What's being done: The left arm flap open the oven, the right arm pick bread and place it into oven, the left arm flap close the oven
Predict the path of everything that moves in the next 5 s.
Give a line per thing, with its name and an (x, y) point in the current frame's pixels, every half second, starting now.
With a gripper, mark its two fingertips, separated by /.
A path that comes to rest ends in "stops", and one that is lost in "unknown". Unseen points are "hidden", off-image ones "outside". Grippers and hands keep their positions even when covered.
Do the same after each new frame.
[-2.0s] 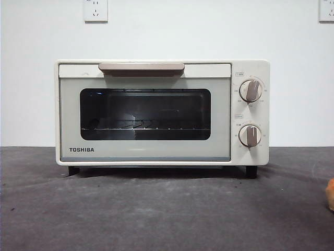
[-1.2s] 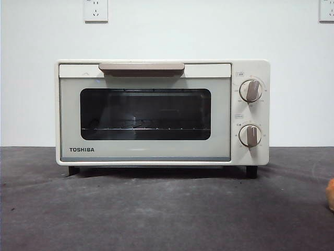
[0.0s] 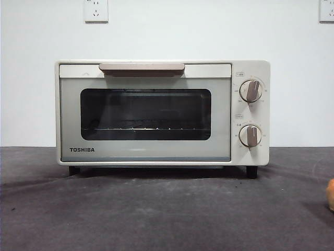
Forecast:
small golden bread loaf: (332, 195) (332, 195) (332, 195) (332, 195) (332, 195) (331, 181) (329, 132) (328, 82) hidden hidden hidden
left gripper: outside outside outside outside outside outside (45, 8)/(50, 6) (90, 27)/(95, 22) (124, 54)/(129, 51) (128, 63)/(133, 61) (117, 78)/(121, 76)

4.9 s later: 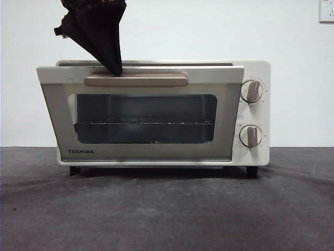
toaster oven door: (142, 113) (140, 122) (138, 137) (137, 167) (137, 177) stops
small golden bread loaf: hidden hidden hidden hidden (332, 1) (268, 18) (194, 77) (179, 103) (179, 109) (179, 111) (170, 121)
left gripper: (117, 75)/(121, 73) (115, 100)/(120, 96) (103, 137)/(109, 133) (103, 158)/(108, 155) (79, 114)/(86, 110) outside outside outside outside outside outside
right gripper: outside outside outside outside outside (234, 6)/(264, 18) (187, 60)/(205, 71) (174, 90)/(189, 100) (175, 96)/(190, 105) (174, 99)/(192, 108) (162, 96)/(198, 113)

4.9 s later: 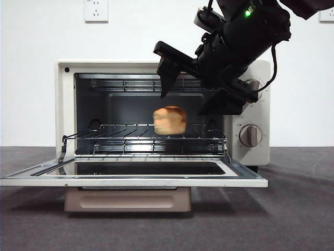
toaster oven door: (137, 177) (137, 177) (137, 177) (137, 177) (137, 177) (137, 177) (137, 177) (137, 177) (137, 168) (139, 139) (142, 117)
small golden bread loaf: (170, 121) (170, 121) (170, 121) (170, 121) (170, 121) (170, 121) (170, 121) (170, 121) (170, 121) hidden (171, 113)
left gripper: outside outside outside (86, 4)/(89, 1) (63, 77)/(66, 74) (23, 141)/(27, 137) (0, 177)/(1, 174) (0, 201)/(2, 198) (11, 197)/(16, 190) (32, 157)/(36, 152) (51, 111)/(53, 108)
right gripper: (162, 97)/(198, 115) (161, 85)/(200, 104) (214, 14)/(232, 36) outside outside outside outside outside outside outside outside

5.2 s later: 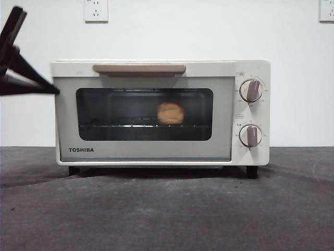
left gripper: (57, 94)/(59, 91) (63, 74)/(65, 72) (55, 19)/(56, 16) outside outside outside outside outside outside outside outside

